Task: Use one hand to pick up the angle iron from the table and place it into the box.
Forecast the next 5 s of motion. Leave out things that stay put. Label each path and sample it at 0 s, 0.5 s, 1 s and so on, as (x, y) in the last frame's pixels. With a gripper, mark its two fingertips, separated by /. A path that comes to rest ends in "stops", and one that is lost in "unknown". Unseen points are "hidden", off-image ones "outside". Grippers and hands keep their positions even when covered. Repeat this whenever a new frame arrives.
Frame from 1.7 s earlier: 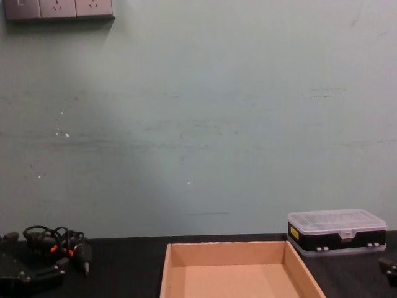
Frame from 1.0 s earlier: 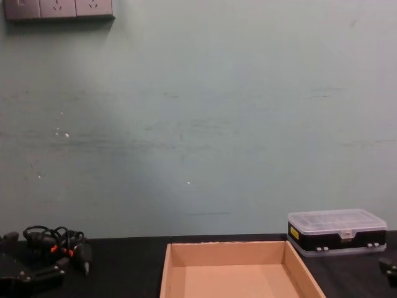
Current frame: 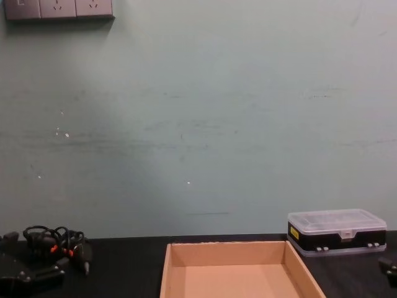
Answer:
right black gripper: (382, 264)/(396, 233) outside outside outside outside outside outside outside outside outside (359, 265)/(375, 244)

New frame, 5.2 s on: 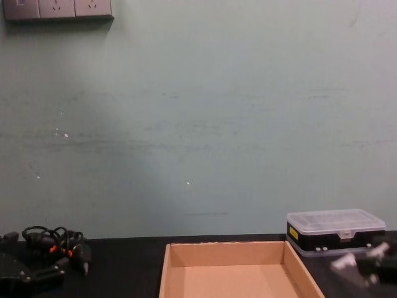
silver angle iron bracket: (359, 266) (307, 255) (279, 265) (276, 281) (285, 295) stops
right black gripper: (359, 265)/(375, 244) (305, 254)/(321, 235) (276, 263)/(291, 246) (271, 278)/(287, 258) (275, 275)/(301, 247) (304, 259)/(329, 226) (361, 274)/(379, 231) outside outside outside outside

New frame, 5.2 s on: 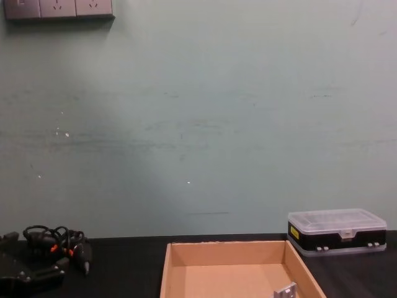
silver angle iron bracket: hidden hidden hidden hidden (295, 272) (271, 249) (243, 238) (233, 266) (230, 284) (230, 297) (230, 297)
right black gripper: outside outside outside outside (308, 282)/(316, 271) (283, 257)/(290, 247) (251, 243)/(258, 236) (240, 270)/(246, 262) (237, 286)/(246, 276) (240, 284)/(258, 262) (262, 275)/(288, 241)

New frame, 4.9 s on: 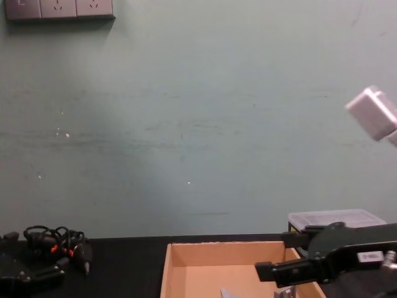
silver angle iron bracket: hidden hidden hidden hidden hidden hidden hidden hidden (242, 294) (268, 220) (270, 217)
right black gripper: (259, 271)/(285, 240) (277, 289)/(300, 247) (282, 297)/(305, 294) outside outside outside outside outside (242, 278)/(247, 270) (270, 201)/(276, 195) (272, 199)/(278, 194)

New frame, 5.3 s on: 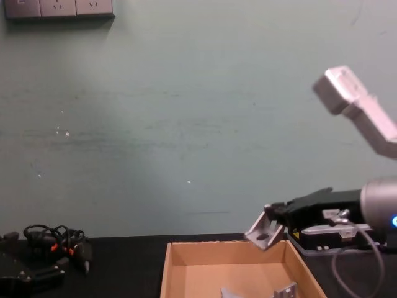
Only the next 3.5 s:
silver angle iron bracket: (266, 229) (262, 248) (258, 268) (256, 279) stops
right black gripper: (267, 212)/(274, 208) (261, 228)/(267, 225) (254, 244)/(261, 242) (246, 247)/(262, 238) (244, 225)/(276, 201) (270, 218)/(310, 185) (313, 240)/(357, 203) (315, 243)/(359, 207)

